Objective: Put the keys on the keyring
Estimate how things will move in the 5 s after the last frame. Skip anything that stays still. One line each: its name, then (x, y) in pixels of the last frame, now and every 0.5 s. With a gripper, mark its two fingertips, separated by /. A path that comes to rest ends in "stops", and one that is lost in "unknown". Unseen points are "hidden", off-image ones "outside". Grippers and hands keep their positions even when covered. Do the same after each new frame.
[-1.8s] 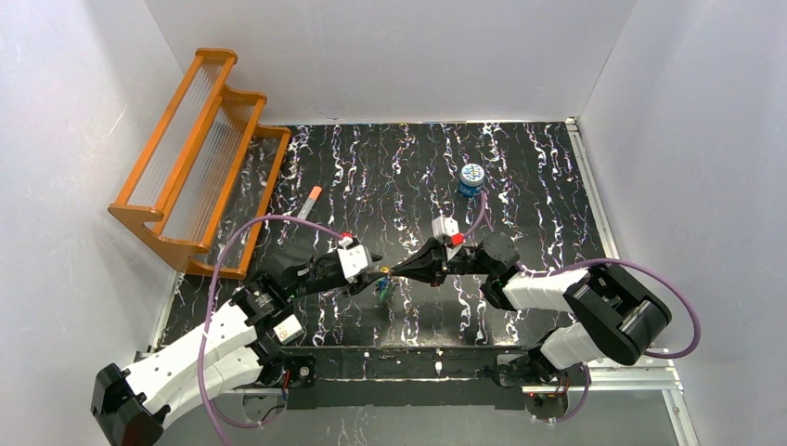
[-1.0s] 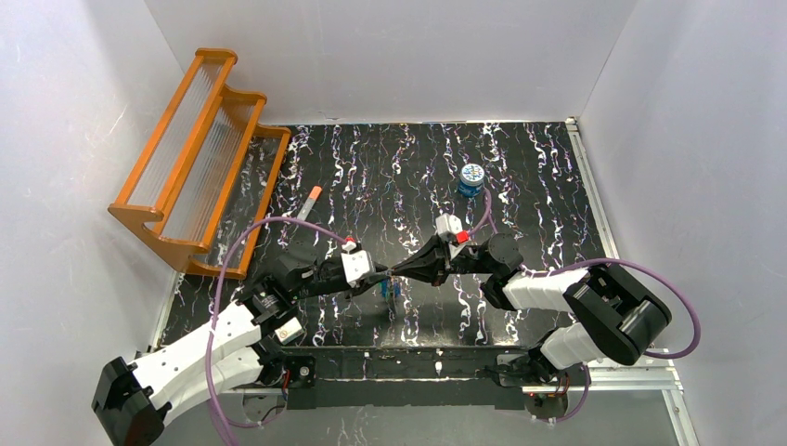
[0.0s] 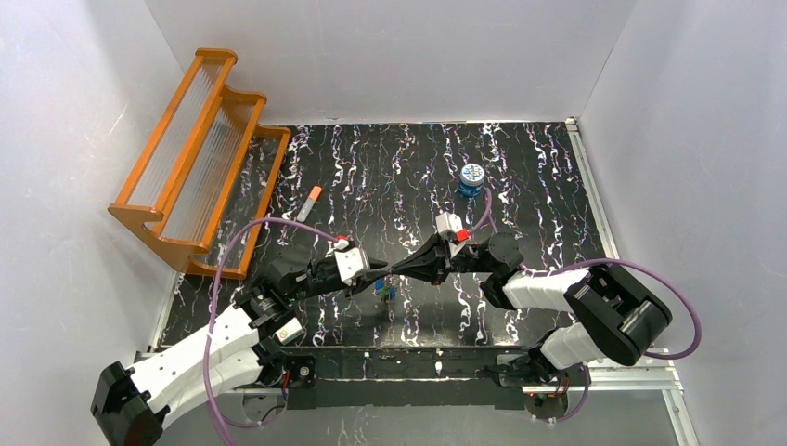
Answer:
robot's left gripper: (389, 265)/(391, 271) (391, 268)/(392, 269) (386, 266)/(387, 267) (382, 270)/(383, 271) (383, 270)/(383, 272) (382, 267)/(383, 271) (370, 260)/(375, 270) (382, 270)/(384, 276) (383, 275)/(385, 283) (381, 277)/(385, 288) (382, 271)/(385, 279)
robot's right gripper: (391, 268)/(391, 268) (391, 268)/(391, 267) (392, 258)/(394, 241) (385, 264)/(385, 255) (383, 271)/(383, 264) (383, 267)/(383, 267) (388, 273)/(388, 273) stops

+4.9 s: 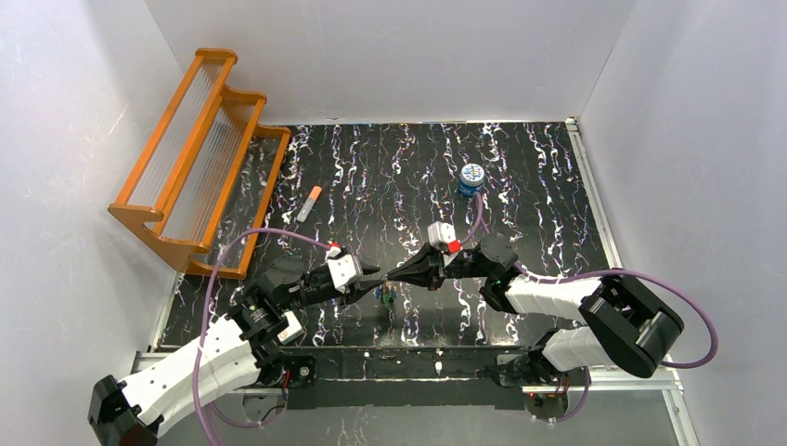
large metal keyring with coloured keys: (386, 296) (388, 290) (389, 285) (389, 285) (389, 286) (387, 290) (392, 288) (393, 284) (392, 280) (397, 274) (389, 285)
robot's left gripper: (381, 271)/(385, 280) (387, 275)/(387, 276) (387, 268)/(387, 269) (385, 274)/(385, 276) (385, 274)/(385, 275) (377, 264)/(380, 273) (379, 263)/(383, 271) (386, 263)/(390, 273) (359, 244)/(373, 262) (354, 240)/(374, 256) (353, 242)/(377, 255)
robot's right gripper: (386, 275)/(386, 275) (387, 273)/(387, 273) (389, 267)/(391, 249) (387, 267)/(388, 257) (385, 272)/(385, 272) (386, 275)/(386, 275) (383, 268)/(383, 268) (384, 264)/(384, 264) (397, 257)/(397, 257) (402, 251)/(402, 251) (381, 268)/(381, 268)

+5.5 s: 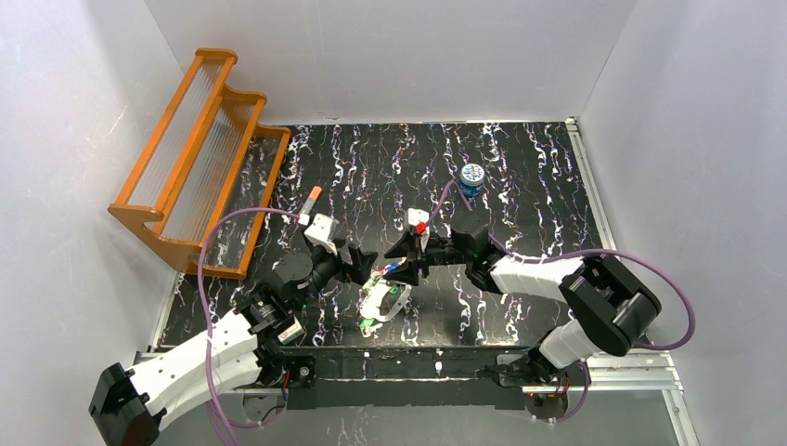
robot's left gripper: (346, 239)/(376, 251) (344, 251)/(377, 257) (341, 260)/(373, 256) (337, 271)/(368, 262) (329, 270)/(362, 261) (329, 271)/(361, 262) (330, 271)/(362, 262) (335, 271)/(365, 261) stops
robot's right gripper: (382, 275)/(384, 256) (391, 253)/(404, 231) (406, 246)/(426, 237) (388, 284)/(402, 275) (376, 310)/(389, 300) (386, 281)/(402, 275) (394, 278)/(409, 271) (389, 273)/(399, 269) (383, 275)/(390, 273) (378, 272)/(391, 268) (380, 255)/(389, 255)

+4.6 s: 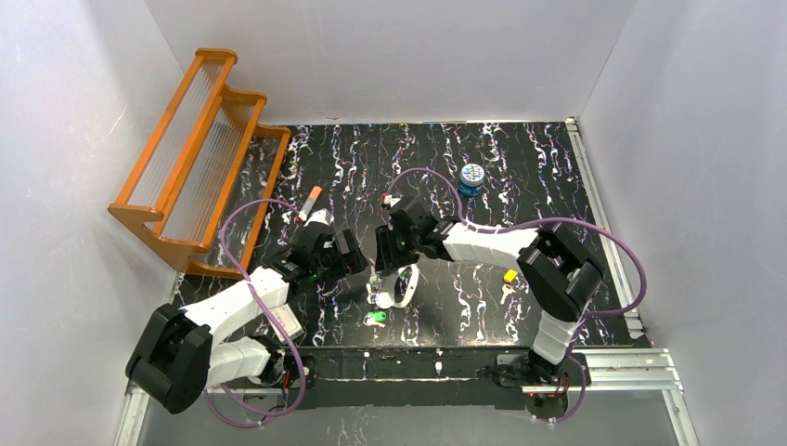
robot's left gripper: (336, 271)/(366, 261) (341, 271)/(366, 263) (367, 274)/(382, 268) (360, 269)/(374, 264) (344, 271)/(360, 265) (359, 298)/(368, 295) (374, 307)/(378, 306) (367, 298)/(377, 296) (353, 300)/(361, 298) (357, 302)/(365, 299) (372, 301)/(377, 300)
robot's right gripper: (377, 267)/(389, 265) (380, 257)/(389, 256) (384, 259)/(389, 258) (378, 268)/(384, 266) (372, 289)/(382, 284) (375, 297)/(384, 292) (380, 285)/(388, 282) (381, 288)/(387, 286) (366, 302)/(367, 302) (383, 306)/(383, 306) (386, 304)/(388, 302)

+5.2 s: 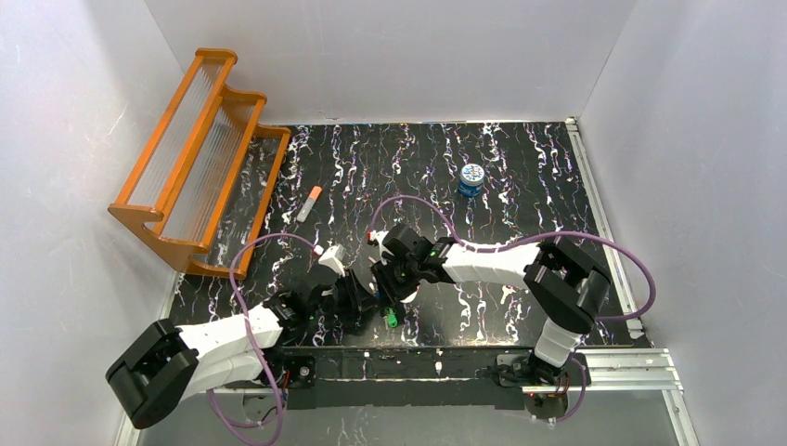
large metal keyring with coloured keys: (395, 286) (395, 285) (395, 282) (395, 279) (396, 275) (396, 276) (396, 276) (396, 276) (398, 275) stops
green-tagged key: (391, 318) (390, 319) (393, 319) (402, 316) stops
robot's left gripper: (372, 300)/(377, 299) (362, 295)/(367, 294) (362, 296)/(367, 295) (361, 297)/(366, 296) (362, 297)/(367, 296) (363, 297)/(368, 295) (363, 296)/(368, 295) (363, 296)/(368, 295) (363, 296)/(368, 295) (367, 297)/(371, 296) (389, 298)/(394, 297)
robot's right gripper: (381, 305)/(389, 300) (376, 311)/(386, 304) (384, 300)/(384, 300) (402, 304)/(402, 304) (404, 300)/(408, 298) (395, 297)/(399, 295) (397, 302)/(404, 299) (394, 299)/(401, 296) (396, 299)/(400, 298) (384, 295)/(391, 293) (402, 271)/(408, 271)

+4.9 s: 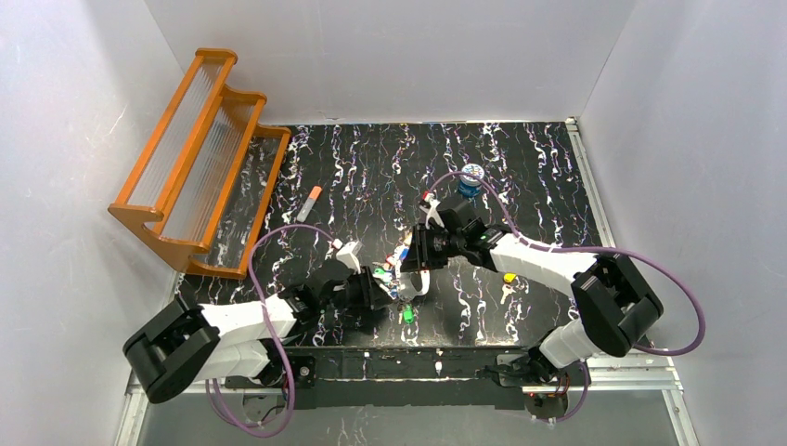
large metal keyring with coloured keys: (403, 272) (405, 272) (406, 272) (406, 272) (405, 274) (403, 278) (401, 286) (401, 295) (401, 299) (401, 301) (400, 294)
green-tagged key: (407, 314) (407, 314) (407, 314) (406, 312) (407, 304) (403, 301) (400, 306) (399, 309) (398, 309) (400, 309) (395, 300)
yellow-tagged key: (508, 286) (508, 286) (508, 286) (508, 286) (451, 259) (406, 244) (401, 253) (400, 259) stops
robot's left gripper: (387, 298)/(391, 298) (393, 298)/(399, 298) (395, 296)/(400, 296) (396, 294)/(397, 294) (393, 288)/(394, 288) (396, 282)/(396, 283) (395, 285)/(396, 286) (395, 287)/(396, 288) (397, 290)/(397, 291) (397, 290)/(397, 292) (382, 253)/(397, 278)
robot's right gripper: (400, 269)/(406, 269) (403, 272)/(409, 272) (404, 274)/(410, 273) (403, 273)/(412, 273) (402, 256)/(411, 250) (413, 282)/(420, 261) (408, 292)/(408, 274) (401, 287)/(400, 273) (399, 289)/(398, 283) (397, 289)/(397, 289) (397, 280)/(397, 280)

